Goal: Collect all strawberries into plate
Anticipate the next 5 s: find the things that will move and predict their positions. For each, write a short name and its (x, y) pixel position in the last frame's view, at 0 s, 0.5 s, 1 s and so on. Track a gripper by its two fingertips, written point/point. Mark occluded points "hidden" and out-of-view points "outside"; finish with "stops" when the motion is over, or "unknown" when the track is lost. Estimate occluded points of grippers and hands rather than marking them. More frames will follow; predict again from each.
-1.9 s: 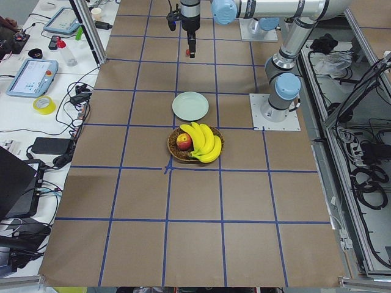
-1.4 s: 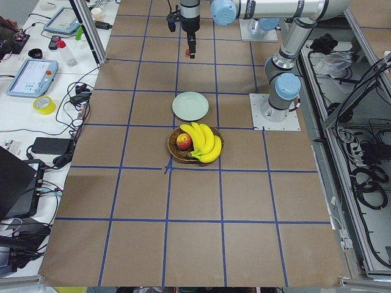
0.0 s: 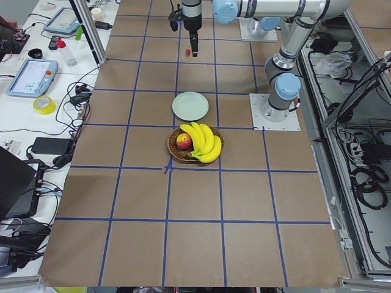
red strawberry: (188, 53) (188, 53) (188, 53) (188, 53) (188, 53) (189, 59) (191, 66) (192, 72) stops
robot's right gripper: (190, 5)/outside (185, 36)/(187, 28) (186, 53)/(188, 44) (187, 56)/(190, 49) (188, 56)/(188, 53) (187, 58)/(188, 56) (192, 72)/(193, 69) (190, 72)/(192, 69) (183, 60)/(186, 52) (187, 44)/(189, 35) (192, 46)/(194, 38)

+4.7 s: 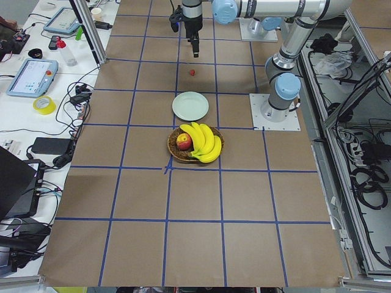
robot's right gripper: (189, 43)/(192, 35) (193, 47)/(195, 40) (193, 46)/(194, 44) (193, 54)/(194, 52) (197, 68)/(198, 66) (197, 70)/(199, 66) (193, 65)/(197, 58) (189, 45)/(192, 37) (192, 31)/(193, 22) (196, 25)/(197, 16) (200, 26)/(200, 18)

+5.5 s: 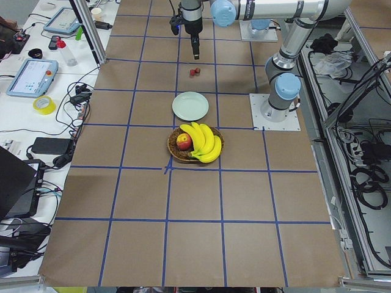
red strawberry: hidden hidden hidden hidden hidden (187, 62) (188, 68) (190, 73) (188, 76) (182, 75) (181, 75)
robot's left gripper: (197, 60)/(196, 48) (197, 60)/(196, 48) (197, 60)/(196, 48) (197, 60)/(196, 48) (197, 60)/(196, 48) (197, 60)/(196, 48) (196, 60)/(195, 48) (194, 62)/(193, 49) (193, 65)/(191, 53) (194, 66)/(192, 54) (193, 68)/(190, 56)
robot's right gripper: (197, 31)/(197, 24) (197, 31)/(197, 25) (196, 29)/(196, 26) (191, 31)/(191, 28) (187, 47)/(188, 45) (186, 65)/(187, 64) (193, 75)/(194, 73) (193, 76)/(194, 74) (192, 76)/(194, 71) (191, 73)/(193, 67) (185, 47)/(187, 41)

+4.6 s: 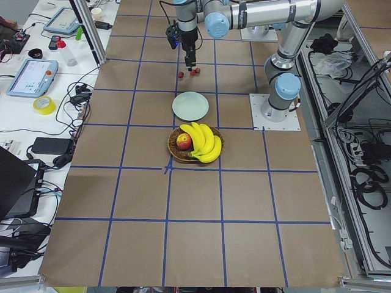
red strawberry: (181, 75) (181, 75) (181, 75) (181, 75) (181, 75) (181, 75) (179, 73) (178, 71) (173, 74) (176, 89) (183, 102)
robot's left gripper: (194, 67)/(192, 54) (192, 68)/(190, 56) (182, 70)/(181, 58) (180, 71)/(179, 59) (180, 76)/(178, 65) (180, 79)/(178, 69) (180, 80)/(178, 73) (178, 76)/(177, 72) (170, 74)/(170, 71) (173, 94)/(174, 90) (185, 107)/(186, 103)
robot's right gripper: (190, 71)/(192, 65) (184, 42)/(187, 35) (186, 8)/(187, 1) outside outside outside outside outside stops

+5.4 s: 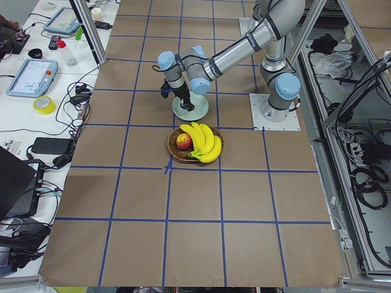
red strawberry: (190, 108) (193, 112) (195, 115) stops
robot's left gripper: (190, 111)/(191, 107) (187, 112)/(188, 103) (181, 94)/(179, 82) (185, 74)/(182, 63) (190, 71)/(187, 60) (193, 76)/(190, 65) (194, 77)/(191, 67) (194, 76)/(192, 70) (191, 74)/(190, 69) (180, 73)/(179, 68) (179, 93)/(179, 88)

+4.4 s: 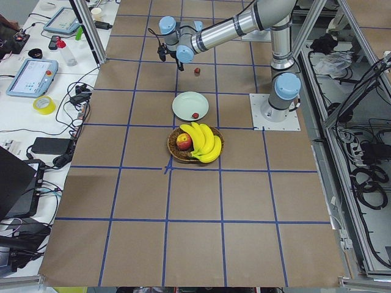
robot's left gripper: (181, 72)/(180, 67) (177, 91)/(177, 86) (188, 101)/(188, 96) (188, 104)/(188, 98) (185, 101)/(185, 88) (183, 80)/(183, 68) (190, 72)/(190, 59) (195, 76)/(196, 64) (197, 77)/(197, 66) (197, 77)/(197, 69) (196, 75)/(196, 71)

